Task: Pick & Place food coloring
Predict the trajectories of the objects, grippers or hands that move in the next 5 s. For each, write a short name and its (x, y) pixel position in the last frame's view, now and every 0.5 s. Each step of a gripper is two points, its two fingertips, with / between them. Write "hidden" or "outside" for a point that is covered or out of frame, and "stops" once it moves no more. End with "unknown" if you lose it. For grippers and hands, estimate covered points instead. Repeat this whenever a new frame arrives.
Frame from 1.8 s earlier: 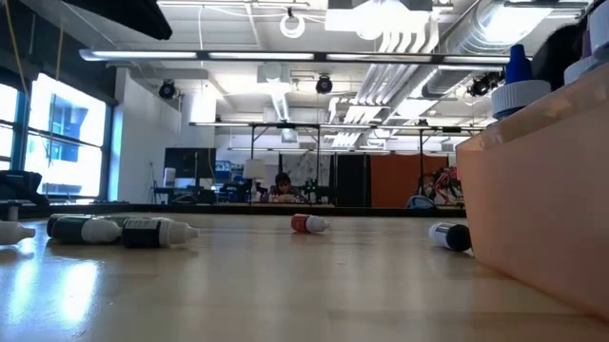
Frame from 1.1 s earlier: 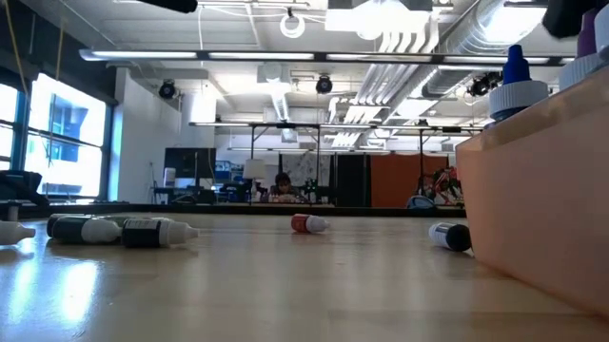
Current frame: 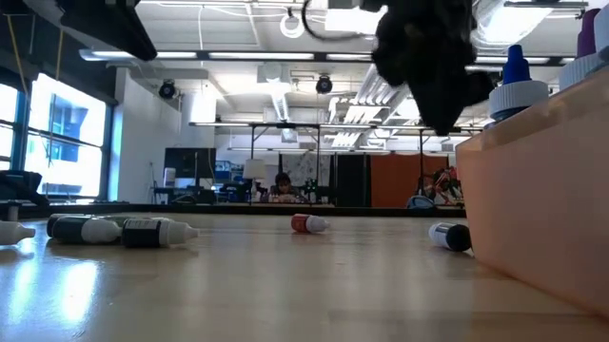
small black dropper bottle: (450, 237) (450, 237) (450, 237) (462, 237) (464, 238) (454, 238) (425, 236) (414, 235) stops
robot's left gripper: (156, 56)/(152, 57) (156, 60)/(154, 62) (155, 61)/(153, 63) (155, 65)/(154, 67) (156, 63)/(155, 65) (156, 63)/(155, 65) (166, 55)/(164, 57) (164, 54)/(161, 55) (164, 53)/(161, 53) (169, 41)/(166, 41) (168, 38)/(165, 38)
robot's right gripper: (434, 125)/(443, 134) (425, 174)/(439, 187) (436, 212)/(453, 223) (433, 239)/(452, 249) (442, 238)/(458, 249) (431, 234)/(437, 239) (336, 153)/(336, 154) (332, 117)/(332, 118) (399, 166)/(385, 170) (413, 202)/(370, 199) (421, 240)/(370, 224)

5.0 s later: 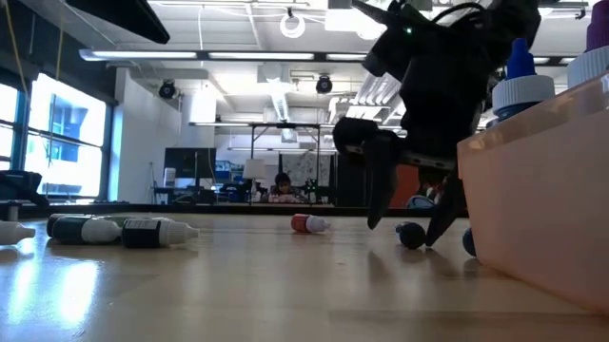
small black dropper bottle: (410, 235) (405, 236) (381, 190) (341, 65) hidden hidden hidden hidden hidden hidden hidden
robot's left gripper: (168, 38)/(165, 38) (169, 38)/(166, 37) (169, 38)/(166, 37) (170, 38)/(167, 37) (178, 18)/(175, 16) outside outside outside (229, 32)/(225, 30) (276, 100)/(263, 96) (312, 163)/(300, 163)
robot's right gripper: (421, 240)/(370, 224) (415, 268)/(375, 260) (405, 267)/(390, 265) (338, 69)/(330, 69) outside outside outside outside (384, 30)/(378, 36) (364, 58)/(363, 61) (374, 55)/(372, 60)

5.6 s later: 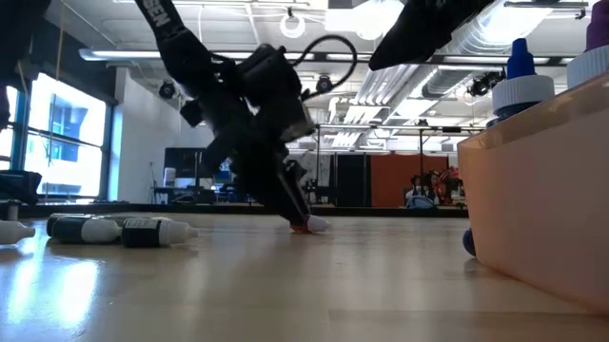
small red dropper bottle: (309, 224) (320, 201) (330, 179) hidden hidden hidden hidden hidden hidden hidden hidden
robot's left gripper: (312, 226)/(303, 225) (315, 233)/(311, 233) (330, 187)/(326, 182) (406, 8)/outside outside outside outside outside outside (126, 64)/(117, 54) (156, 58)/(150, 39)
robot's right gripper: (371, 62)/(370, 65) (371, 62)/(370, 65) (370, 66)/(370, 68) (383, 54)/(380, 60) (427, 18)/(421, 28) (420, 25)/(416, 32) (420, 25)/(416, 32) (422, 22)/(417, 30) outside/(437, 2) (418, 2)/(408, 11) (463, 88)/(448, 94)

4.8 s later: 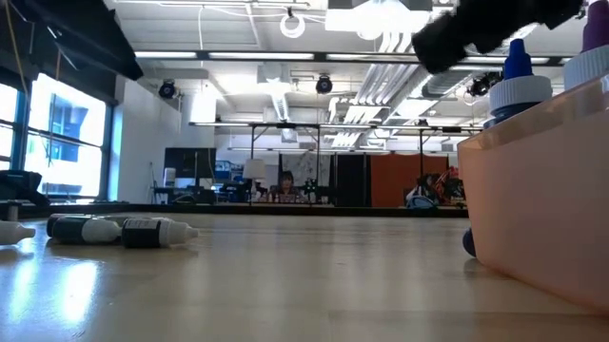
small dark blue dropper bottle: (481, 242) (478, 242) (476, 242) (474, 242) (453, 243) (431, 241) (428, 239) (428, 239) (407, 237) (379, 237) (375, 237)
robot's left gripper: (141, 74)/(133, 57) (167, 44)/(161, 23) (178, 26)/(174, 0) (177, 22)/outside (177, 22)/outside (174, 21)/outside (171, 22)/outside (171, 22)/outside (170, 23)/outside (170, 23)/outside (164, 20)/outside
robot's right gripper: (426, 42)/(416, 48) (492, 146)/(460, 154) (585, 231)/(512, 235) (568, 252)/(492, 250) (470, 248)/(423, 241) (418, 211)/(390, 206) (450, 172)/(405, 169) (475, 183)/(414, 184) (436, 230)/(385, 223) (410, 239)/(370, 232) (389, 208)/(338, 198)

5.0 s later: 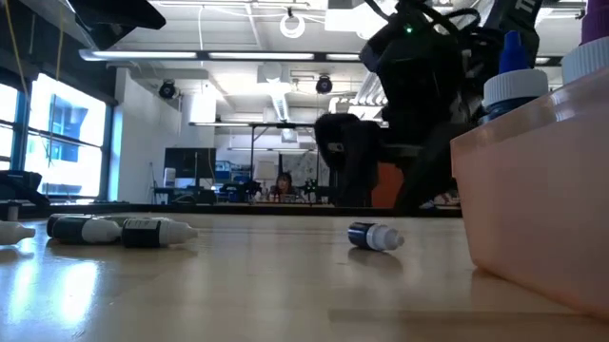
small dark blue dropper bottle: (375, 237) (383, 237) (366, 193) (349, 150) (339, 123) hidden hidden hidden hidden hidden hidden
robot's left gripper: (164, 20)/outside (163, 20)/outside (163, 19)/outside (163, 19)/outside (164, 19)/outside (166, 20)/outside (166, 19)/outside (166, 18)/outside (178, 79)/(170, 62) (205, 148)/(203, 134) (246, 107)/(244, 91)
robot's right gripper: (389, 208)/(338, 198) (406, 228)/(353, 217) (387, 250)/(342, 243) (358, 236)/(343, 234) (401, 31)/(383, 40) outside (607, 96)/(557, 105) (487, 127)/(459, 127) (405, 144)/(393, 139) (477, 141)/(452, 143) outside/(569, 100)

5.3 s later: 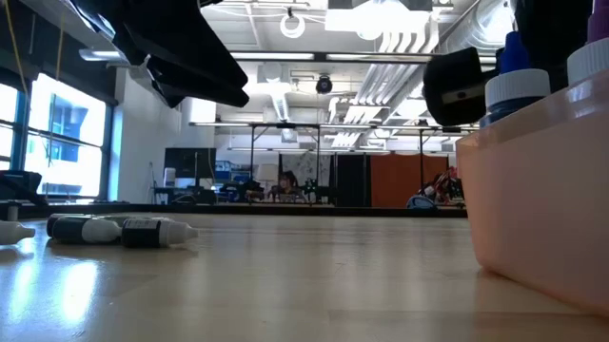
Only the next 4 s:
translucent orange plastic bin: (552, 198) (538, 202) (504, 202) (470, 201) (454, 201) (459, 202) (469, 202) (478, 202) (481, 202)
large bottle with blue tip: (521, 159) (472, 169) (402, 172) (351, 171) (337, 172) (356, 172) (383, 172) (406, 172) (412, 173)
large bottle with purple tip: (604, 145) (536, 164) (454, 171) (399, 171) (385, 172) (399, 173) (420, 173) (439, 174) (444, 175)
large bottle with black tip: hidden (589, 161) (528, 163) (464, 165) (446, 167) (459, 169) (479, 172) (497, 174) (501, 175)
robot's right gripper: outside/(588, 151) (482, 183)/(479, 182) (400, 206)/(399, 206) (333, 157)/(333, 157) (405, 87)/(396, 87) (495, 104)/(461, 120) (534, 205)/(500, 210) (521, 221)/(494, 219) (490, 194)/(468, 190)

